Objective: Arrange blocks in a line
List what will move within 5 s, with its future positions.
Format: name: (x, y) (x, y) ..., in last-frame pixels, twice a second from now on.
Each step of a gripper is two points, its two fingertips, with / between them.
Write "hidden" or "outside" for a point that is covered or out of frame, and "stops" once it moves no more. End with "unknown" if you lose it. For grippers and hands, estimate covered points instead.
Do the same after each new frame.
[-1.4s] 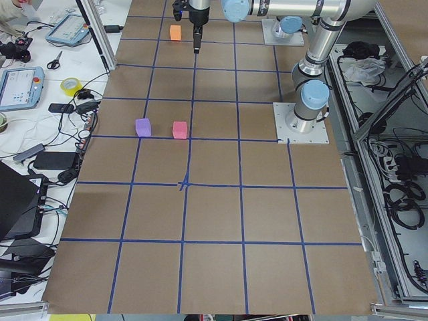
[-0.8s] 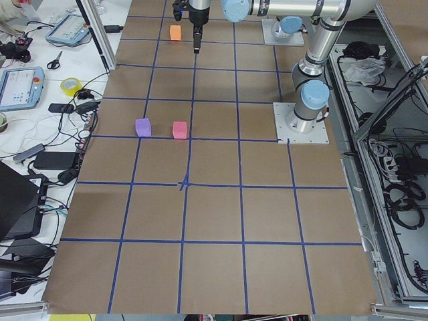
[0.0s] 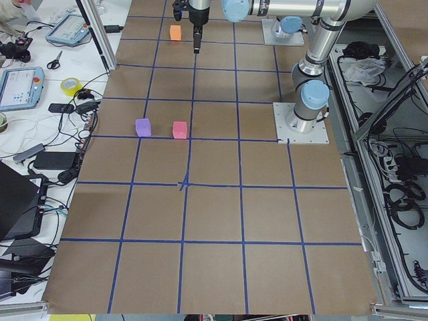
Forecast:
robot's right gripper: outside outside outside outside outside outside outside outside (173, 2)/outside (169, 22)/(171, 14) (173, 33)/(175, 25)

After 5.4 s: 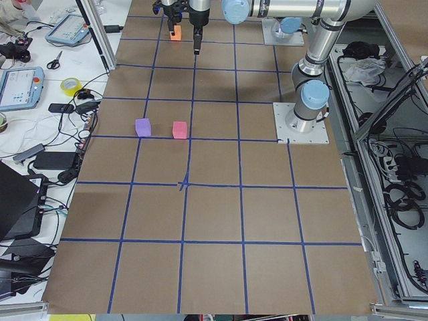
orange block: (175, 33) (174, 36) (172, 39) (171, 43) (168, 56) (168, 65) (169, 68) stops
robot's right gripper: (173, 37)/(175, 29) (173, 37)/(174, 32) (170, 36)/(171, 32) (167, 48)/(168, 43) (164, 64)/(165, 58) (166, 71)/(167, 65) (166, 71)/(168, 65) (167, 71)/(168, 66) (167, 72)/(169, 63) (167, 54)/(169, 45) (174, 16)/(176, 8)

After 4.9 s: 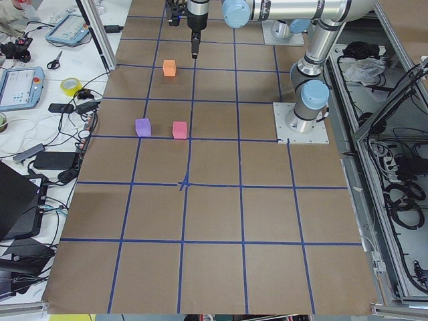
orange block: (169, 68) (169, 68) (169, 68) (169, 68) (169, 68) (169, 68) (169, 68) (168, 68) (162, 81) (157, 96) (158, 105)
robot's left gripper: (195, 58)/(195, 45) (187, 57)/(188, 43) (178, 58)/(178, 44) (169, 61)/(170, 49) (165, 68)/(165, 56) (166, 70)/(165, 59) (167, 74)/(167, 65) (166, 72)/(167, 66) (158, 82)/(159, 75) (153, 102)/(155, 95) (155, 117)/(157, 110)
robot's right gripper: (171, 27)/(173, 19) outside outside outside stops

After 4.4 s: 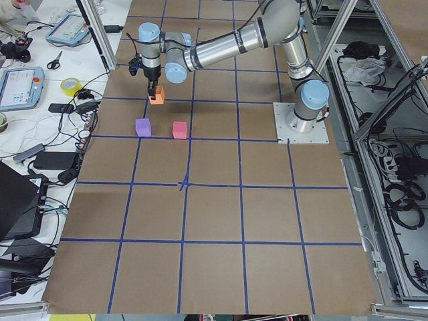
orange block: (156, 95) (158, 104) (159, 112) (160, 121) (160, 123) (159, 125) (159, 127) stops
robot's left gripper: (154, 99)/(155, 92) (154, 116)/(156, 108) (157, 125)/(158, 117) (157, 126)/(159, 118) (156, 129)/(159, 120) (156, 130)/(158, 122) (155, 131)/(157, 123) (156, 133)/(157, 125) (157, 133)/(159, 125) (158, 134)/(159, 125) (155, 133)/(157, 120)

